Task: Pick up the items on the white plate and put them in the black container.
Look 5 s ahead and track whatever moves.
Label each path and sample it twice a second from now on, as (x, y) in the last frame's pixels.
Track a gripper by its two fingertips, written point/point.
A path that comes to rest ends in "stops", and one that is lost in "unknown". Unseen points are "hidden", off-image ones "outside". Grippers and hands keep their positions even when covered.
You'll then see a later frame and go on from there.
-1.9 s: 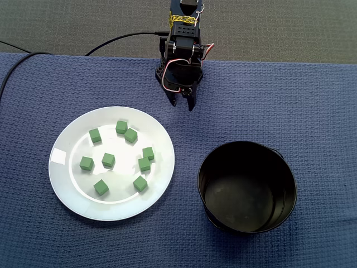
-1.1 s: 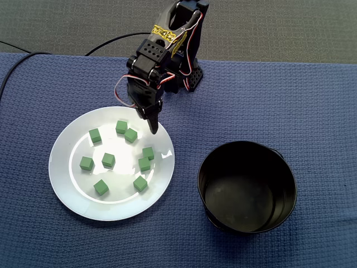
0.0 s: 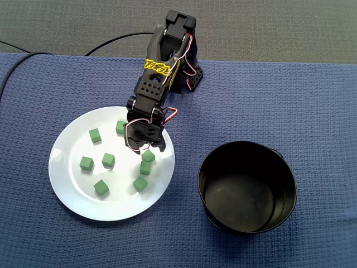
green cube: (148, 156) (148, 157) (147, 157) (144, 157) (153, 146) (194, 162) (226, 179) (232, 180) (232, 177) stops
gripper: (140, 155)/(152, 156) (132, 158)/(145, 159) (137, 161)/(149, 161) (138, 165)/(139, 165) (136, 156)/(138, 157) (200, 149)/(201, 150) (218, 181)/(220, 183) (221, 182)/(232, 191) (172, 140)/(182, 143) (139, 144)/(151, 147) (132, 161)/(146, 166)

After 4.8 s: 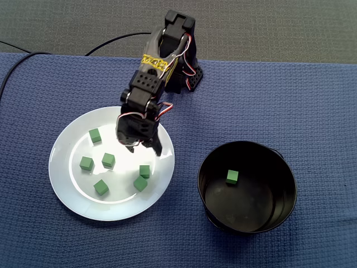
green cube: (144, 171) (144, 171) (144, 172) (139, 168) (131, 162) (222, 135) (223, 157) (224, 179) (225, 197) stops
gripper: (132, 155)/(147, 159) (133, 167)/(148, 172) (133, 174)/(144, 177) (135, 174)/(137, 174) (126, 166)/(127, 167) (210, 138)/(212, 138) (222, 171)/(224, 172) (221, 173)/(233, 180) (165, 136)/(179, 139) (122, 165)/(135, 170) (120, 179)/(136, 185)

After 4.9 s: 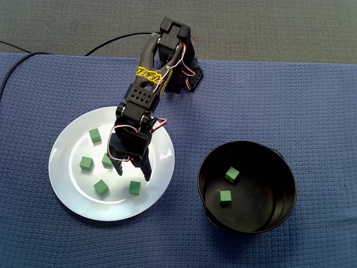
green cube: (134, 188) (134, 188) (134, 187) (133, 187) (142, 181) (188, 149) (233, 164) (248, 177) (255, 187) stops
gripper: (120, 177)/(135, 184) (120, 185)/(135, 192) (124, 193)/(138, 199) (125, 193)/(132, 195) (127, 190)/(129, 190) (154, 154)/(156, 154) (237, 169)/(239, 170) (235, 168)/(248, 175) (183, 127)/(187, 140) (153, 113)/(143, 124) (145, 113)/(134, 125)

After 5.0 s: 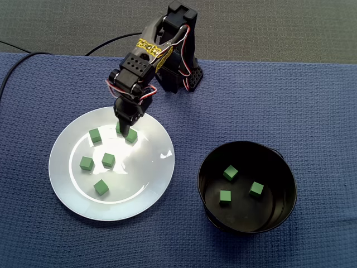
green cube: (225, 197) (225, 197) (225, 197) (225, 197) (225, 197) (225, 197) (225, 197) (225, 199) (224, 203) stops
green cube: (131, 136) (131, 136) (131, 136) (132, 135) (125, 130) (174, 146) (225, 173) (232, 182) (230, 182) stops
gripper: (145, 113)/(134, 125) (138, 120)/(127, 131) (138, 123)/(129, 134) (139, 123)/(134, 129) (136, 121)/(135, 122) (167, 135)/(168, 136) (234, 183)/(236, 183) (225, 186)/(229, 186) (196, 163)/(215, 168) (143, 103)/(155, 109) (127, 121)/(142, 127)

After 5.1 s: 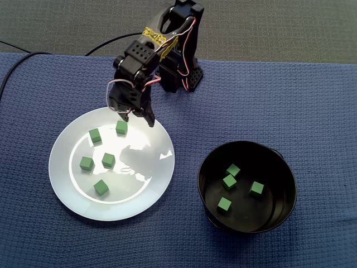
green cube: (122, 127) (122, 127) (121, 128) (120, 128) (107, 133) (118, 141) (232, 154) (246, 177) (240, 183) stops
gripper: (126, 123)/(140, 129) (115, 120)/(129, 126) (110, 127)/(123, 133) (111, 129)/(119, 132) (110, 129)/(112, 130) (98, 136)/(99, 137) (239, 159)/(240, 160) (242, 178)/(244, 179) (241, 173)/(252, 181) (141, 117)/(143, 126) (89, 107)/(88, 118)

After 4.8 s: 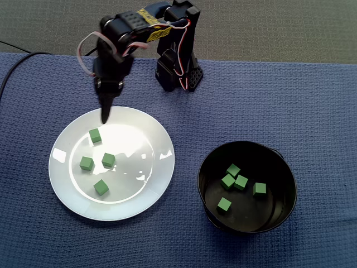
green cube: (95, 136) (95, 136) (95, 136) (95, 136) (90, 133) (83, 129) (95, 115) (166, 120) (236, 159) (237, 174) (238, 190)
gripper: (101, 104)/(100, 115) (86, 113)/(85, 126) (88, 121)/(89, 134) (89, 125)/(90, 138) (90, 127)/(91, 139) (88, 129)/(88, 130) (62, 110)/(62, 111) (177, 112)/(179, 112) (233, 172)/(234, 173) (235, 183)/(237, 185) (212, 157)/(222, 171)

